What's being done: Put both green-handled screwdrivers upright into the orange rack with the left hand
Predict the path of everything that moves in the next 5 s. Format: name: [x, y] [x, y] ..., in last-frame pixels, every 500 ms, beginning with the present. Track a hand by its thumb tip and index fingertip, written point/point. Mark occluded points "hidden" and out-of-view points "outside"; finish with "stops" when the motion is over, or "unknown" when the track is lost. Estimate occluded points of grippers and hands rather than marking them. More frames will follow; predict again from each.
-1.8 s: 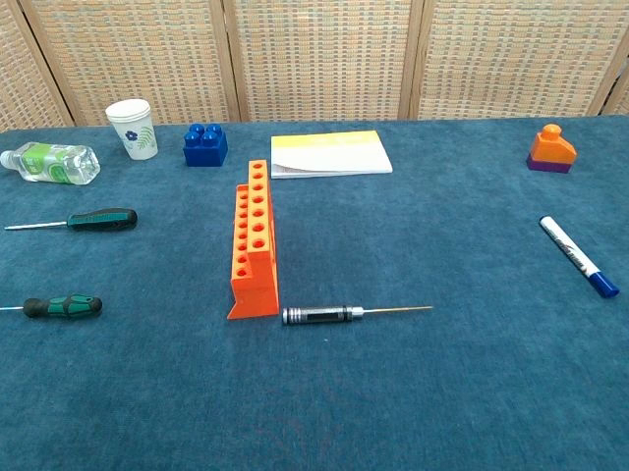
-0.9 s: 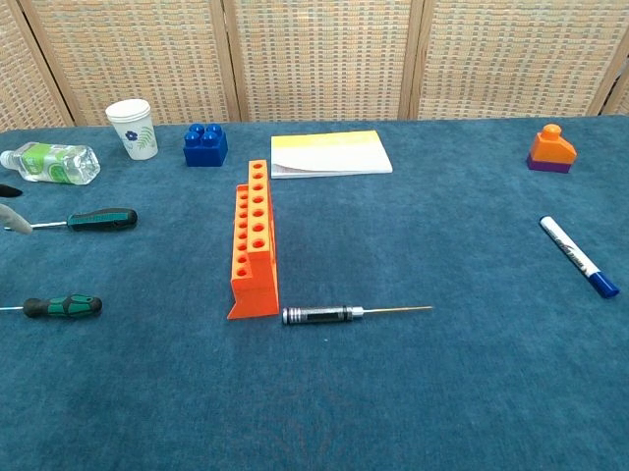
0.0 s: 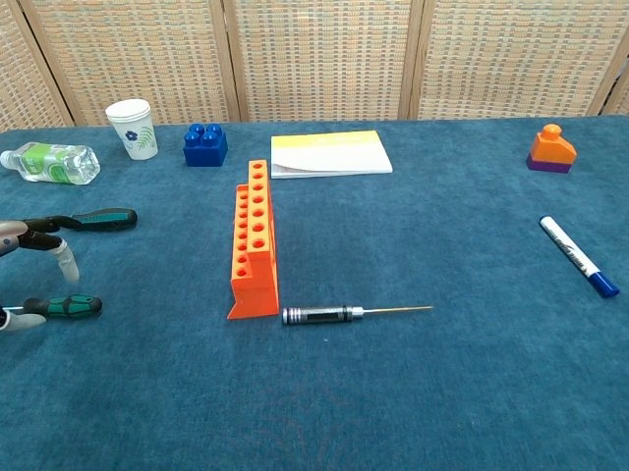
green and black screwdriver with contoured handle: [45, 307] [45, 307] [44, 310] [47, 284] [90, 153] [142, 58] [222, 99] [243, 122] [253, 138] [257, 137] [260, 137]
left robot hand: [45, 319]/[75, 281] [58, 320]/[80, 292] [65, 320]/[80, 298] [66, 287]/[79, 263] [89, 127]/[98, 117] [129, 11]/[134, 4] [220, 62]/[221, 27] [243, 86]/[242, 54] [257, 103]/[255, 72] [261, 102]/[259, 72] [262, 101]/[259, 73]

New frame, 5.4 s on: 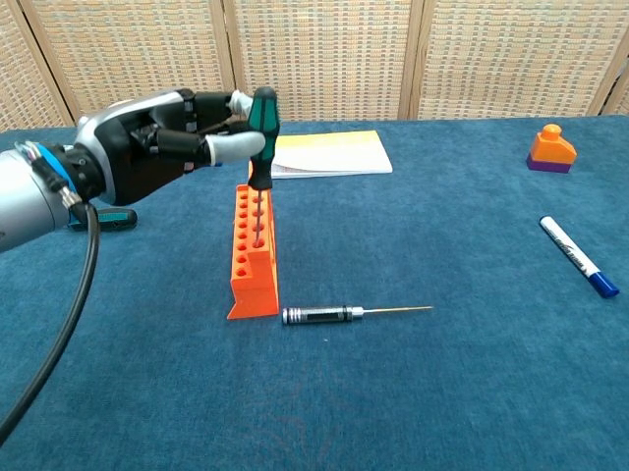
green and black screwdriver with contoured handle: [260, 175] [251, 218] [249, 226] [255, 234] stops
green and black screwdriver with ribbed handle: [79, 222] [79, 222] [79, 222] [79, 222] [79, 222] [79, 222] [79, 222] [79, 222] [99, 197] [141, 123] [192, 61]
left robot hand: [263, 141]/[261, 114] [246, 192]/[246, 160] [238, 199]/[239, 163] [221, 194]/[240, 146] [149, 183]/[169, 110] [82, 218]/[101, 171] [96, 229]/[107, 195] [110, 234]/[118, 208] [122, 199]/[124, 174] [145, 102]/[142, 82] [185, 16]/[178, 2]

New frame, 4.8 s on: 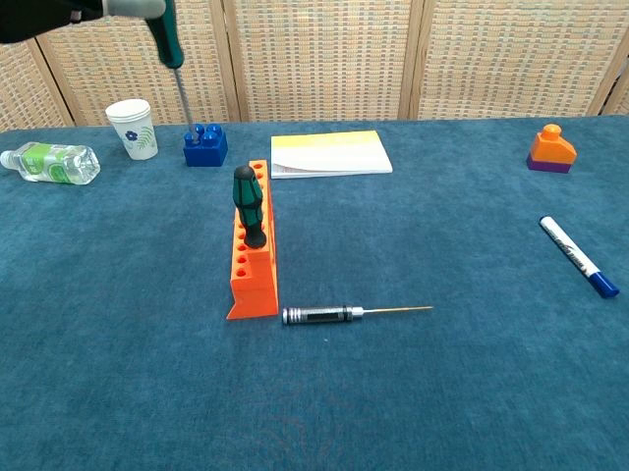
green and black screwdriver with ribbed handle: [171, 51] [224, 77] [235, 83] [247, 88] [248, 126] [252, 156] [255, 171] [251, 177] [251, 170] stops
left robot hand: [163, 7]/[157, 0] [217, 29]/[210, 5] [235, 39]/[227, 15] [249, 49]/[239, 25] [253, 90]/[243, 63] [256, 126]/[246, 97] [258, 142]/[249, 114] [251, 149]/[242, 120] [241, 131]/[253, 102] [133, 90]/[149, 19] [93, 12]/[179, 23]

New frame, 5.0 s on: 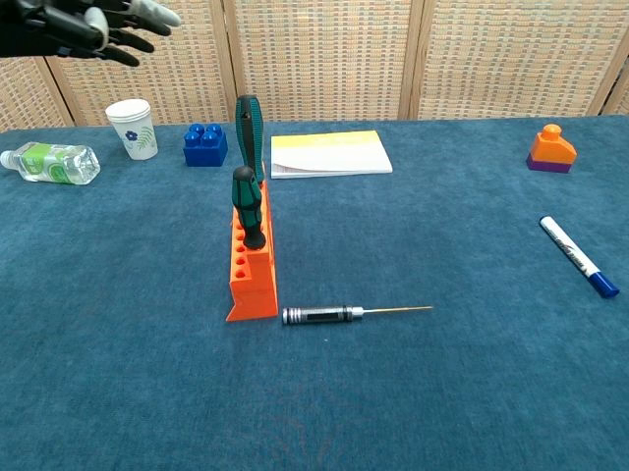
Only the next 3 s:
left robot hand: [93, 12]/[179, 23] [199, 58]/[264, 76] [221, 74]/[282, 97] [219, 69]/[283, 99] [214, 62]/[281, 95] [219, 56]/[288, 90] [208, 34]/[282, 64]

